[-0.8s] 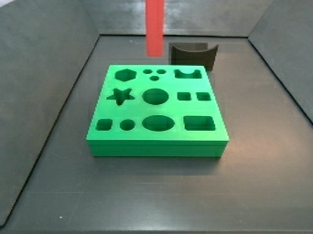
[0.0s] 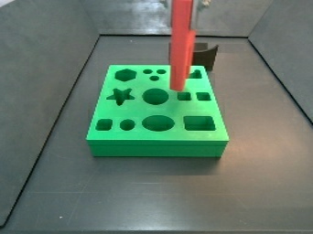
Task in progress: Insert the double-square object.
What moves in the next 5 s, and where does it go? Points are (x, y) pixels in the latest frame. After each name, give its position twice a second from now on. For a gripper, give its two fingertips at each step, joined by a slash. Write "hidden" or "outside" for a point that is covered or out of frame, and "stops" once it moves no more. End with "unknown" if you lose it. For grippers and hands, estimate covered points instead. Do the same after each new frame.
red double-square peg: (182, 40) (197, 44) (209, 50) (210, 56) (208, 56) (206, 56) (204, 56) (196, 61) (189, 67) (191, 73) (198, 76)
green shape-hole board: (157, 109) (157, 109) (157, 109) (157, 109) (157, 109) (157, 109) (157, 109) (154, 108) (149, 105) (151, 104) (158, 104)
gripper: (195, 26)/(170, 23) (212, 28)/(189, 23) (211, 41)/(194, 33) (206, 47)/(196, 38) (199, 46)/(195, 37) (197, 45)/(192, 36) (194, 46)/(190, 36) (186, 49)/(184, 39) (178, 57)/(176, 47) (180, 63)/(178, 54) (189, 67)/(187, 58)

